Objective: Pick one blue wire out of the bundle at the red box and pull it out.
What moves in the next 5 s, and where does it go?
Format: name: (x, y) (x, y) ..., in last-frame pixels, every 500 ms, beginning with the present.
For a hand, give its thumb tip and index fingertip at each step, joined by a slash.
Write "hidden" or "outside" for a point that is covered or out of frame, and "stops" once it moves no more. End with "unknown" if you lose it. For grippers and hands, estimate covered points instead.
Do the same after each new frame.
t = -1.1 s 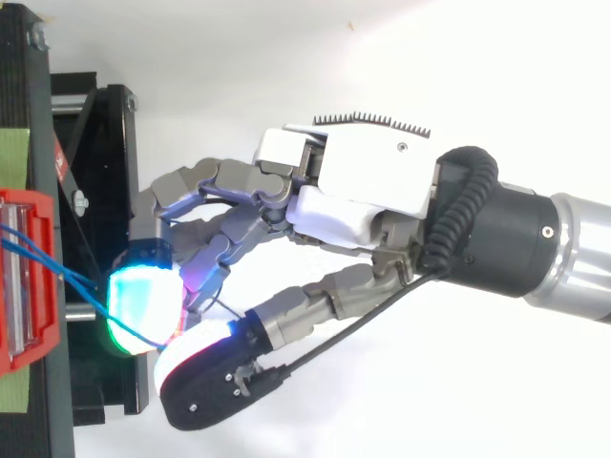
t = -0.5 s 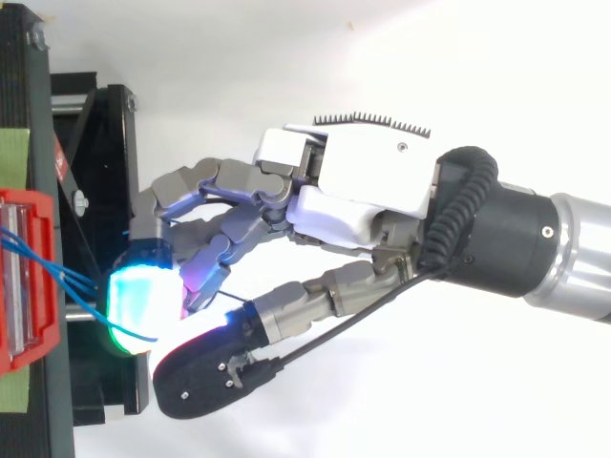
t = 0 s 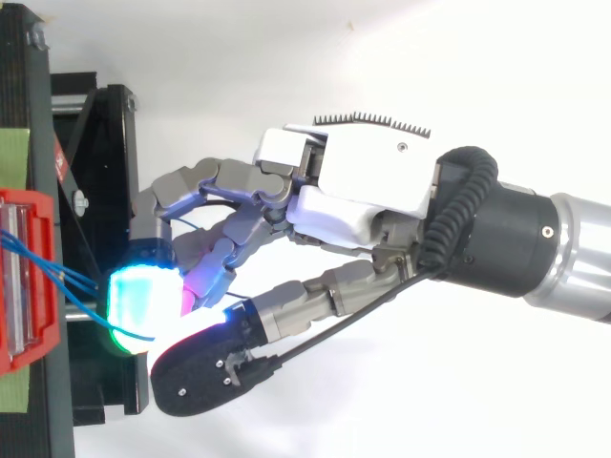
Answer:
blue wire: (119, 327) (128, 319) (137, 310) (145, 302) (144, 305) (142, 308) (143, 311) (145, 313) (143, 315) (141, 317) (148, 332)
robot hand: (156, 376)/(140, 348) (148, 357)/(144, 344) (140, 338)/(149, 340) (133, 319)/(153, 336) (147, 329)/(154, 340) (161, 339)/(154, 345) (159, 343)/(153, 347) (146, 343)/(151, 347) (145, 348)/(152, 350) (146, 351)/(149, 353) (158, 372)/(161, 370)

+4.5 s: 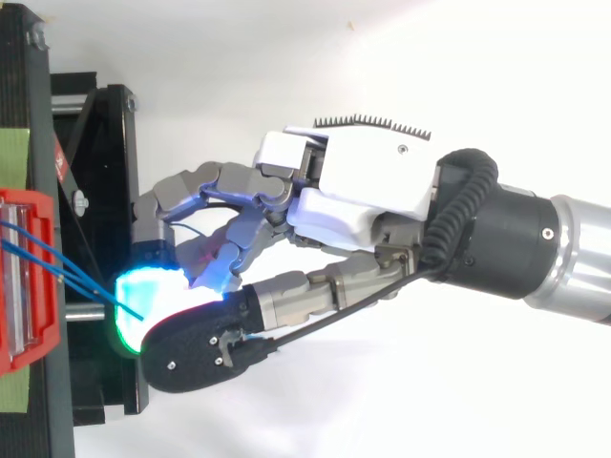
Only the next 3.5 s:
blue wire: (141, 317) (148, 332) (163, 321) (183, 289) (187, 286) stops
robot hand: (146, 351)/(149, 353) (158, 372)/(161, 370) (200, 373)/(201, 370) (257, 356)/(253, 354) (264, 356)/(259, 352) stops

